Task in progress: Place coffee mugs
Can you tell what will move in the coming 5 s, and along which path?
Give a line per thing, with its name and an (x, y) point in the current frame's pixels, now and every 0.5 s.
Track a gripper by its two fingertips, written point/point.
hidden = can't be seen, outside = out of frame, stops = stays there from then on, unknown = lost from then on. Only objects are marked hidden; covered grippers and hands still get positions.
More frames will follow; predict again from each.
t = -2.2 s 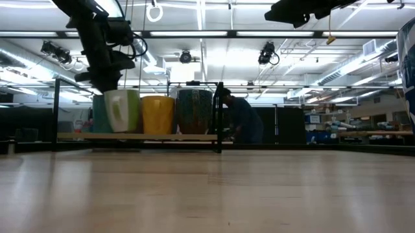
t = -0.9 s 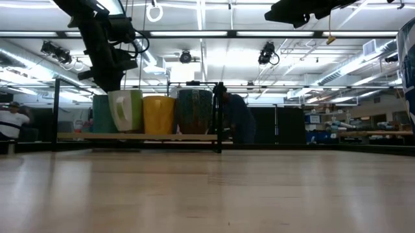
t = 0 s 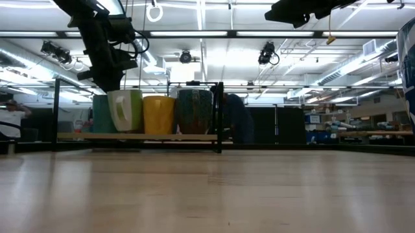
blue and white floral mug: (414, 97) (414, 97) (414, 97) (414, 97) (414, 97) (414, 97) (414, 97) (414, 97) (414, 97) (405, 100) (308, 111)
robot's left gripper: (117, 101)/(118, 101) (119, 106)/(121, 106) (119, 106)/(123, 105) (125, 81)/(131, 80) (174, 39)/(173, 31) (174, 22)/(172, 12) (179, 25)/(179, 16) (181, 33)/(181, 24) (181, 32)/(182, 23) (181, 33)/(181, 24) (182, 50)/(182, 42)
robot's right gripper: (272, 10)/(266, 17) (272, 10)/(266, 16) (272, 10)/(266, 16) (273, 12)/(267, 19) (298, 43)/(286, 52) (410, 45)/(368, 58) outside/(387, 79) outside outside/(410, 103) (412, 105)/(391, 105) (338, 113)/(329, 113)

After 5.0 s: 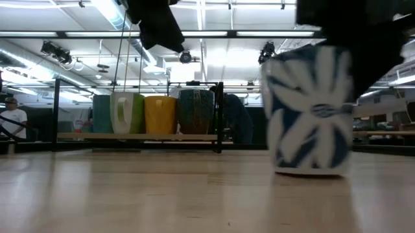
blue and white floral mug: (308, 111) (282, 119) (261, 125) (254, 126) stops
robot's left gripper: (182, 50)/(182, 42) (184, 67)/(188, 61) (180, 70)/(184, 65) (174, 74)/(177, 69) (169, 76)/(173, 71) (174, 75)/(177, 70) (199, 66)/(203, 59) (226, 112)/(234, 107) (244, 101)/(254, 98) (248, 111)/(258, 110) (253, 116)/(264, 115)
robot's right gripper: (338, 113)/(329, 113) (298, 121)/(297, 121) (290, 125)/(292, 125) (284, 122)/(287, 123) (275, 99)/(276, 104) (285, 72)/(281, 83) (297, 57)/(293, 63) (299, 65)/(293, 69) (308, 67)/(301, 70) (307, 41)/(300, 47) (309, 44)/(301, 49)

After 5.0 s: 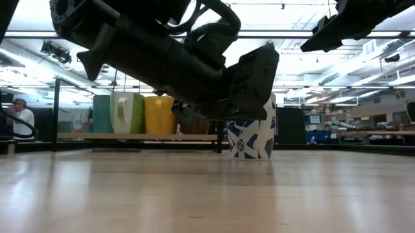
blue and white floral mug: (251, 126) (253, 126) (247, 124) (228, 107) (209, 90) (173, 36) (151, 54) (123, 72) (102, 87) (96, 79) (95, 81)
robot's left gripper: (253, 116)/(264, 115) (267, 103)/(278, 100) (271, 105)/(272, 105) (266, 95)/(267, 94) (230, 73)/(230, 73) (188, 6)/(188, 6) (162, 26)/(163, 25) (128, 49)/(128, 49) (107, 63)/(107, 63) (106, 57)/(106, 57) (107, 58)/(107, 58)
robot's right gripper: (309, 44)/(301, 49) (310, 43)/(302, 49) (310, 42)/(302, 48) (311, 41)/(303, 48) (312, 41)/(303, 48) (311, 39)/(303, 46) (312, 38)/(303, 45) stops

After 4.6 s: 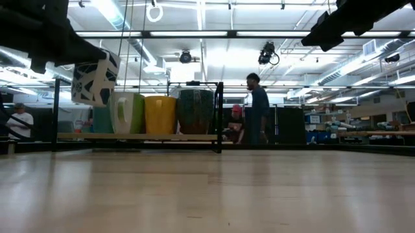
blue and white floral mug: (95, 76) (95, 82) (93, 85) (81, 101) (78, 104) (80, 104) (80, 104) (83, 106) (89, 112) (93, 119) (90, 123)
robot's left gripper: (105, 55)/(105, 55) (108, 63)/(108, 63) (109, 70)/(109, 70) (101, 87)/(101, 87) (97, 91)/(97, 91) (98, 90)/(98, 90) (97, 90)/(97, 90) (98, 90)/(98, 90) (97, 87)/(97, 87) (102, 92)/(102, 92) (99, 96)/(99, 96)
robot's right gripper: (312, 35)/(302, 43) (312, 34)/(303, 43) (314, 29)/(305, 39) (314, 28)/(304, 38) (314, 27)/(304, 37) (315, 25)/(305, 35) (316, 23)/(305, 33) (317, 22)/(306, 33) (320, 20)/(309, 31) stops

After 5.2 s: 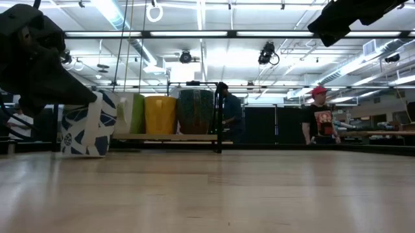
blue and white floral mug: (89, 123) (85, 124) (85, 124) (85, 124) (85, 124) (83, 124) (80, 124) (77, 124) (76, 123) (75, 123) (70, 123)
robot's left gripper: (96, 101)/(96, 99) (85, 113)/(85, 107) (125, 64)/(127, 59) (159, 84)/(162, 81) (137, 92)/(140, 91) (130, 108)/(132, 108) (105, 105)/(107, 105) (67, 97)/(68, 97) (96, 90)/(98, 90) (92, 113)/(93, 115) (44, 102)/(45, 104)
robot's right gripper: (322, 18)/(309, 29) (322, 18)/(309, 29) (322, 18)/(309, 29) (320, 38)/(307, 47) (304, 35)/(292, 44) (307, 29)/(294, 40) (307, 30)/(294, 40) (312, 28)/(298, 38) (301, 18)/(287, 26) (300, 13)/(285, 20) (300, 13)/(285, 20)

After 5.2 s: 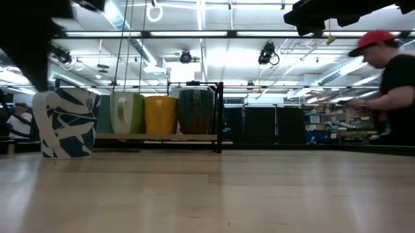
blue and white floral mug: (69, 123) (69, 123) (69, 123) (69, 123) (69, 123) (69, 123) (29, 119) (4, 109) (51, 110) (114, 108) (178, 104)
robot's left gripper: (46, 91)/(47, 92) outside outside/(15, 103) (23, 117)/(41, 123) (35, 114)/(52, 118) (44, 114)/(55, 117) (42, 108)/(47, 110) (48, 103)/(50, 104) (105, 93)/(106, 93) (174, 95)/(175, 95) (223, 86)/(224, 86)
robot's right gripper: (300, 13)/(285, 21) (299, 12)/(285, 19) (297, 13)/(283, 19) (300, 12)/(285, 20) (299, 10)/(285, 18) (298, 7)/(284, 17) (298, 7)/(284, 17) (298, 7)/(284, 17) (295, 16)/(281, 25) (296, 21)/(282, 29) (301, 27)/(289, 34)

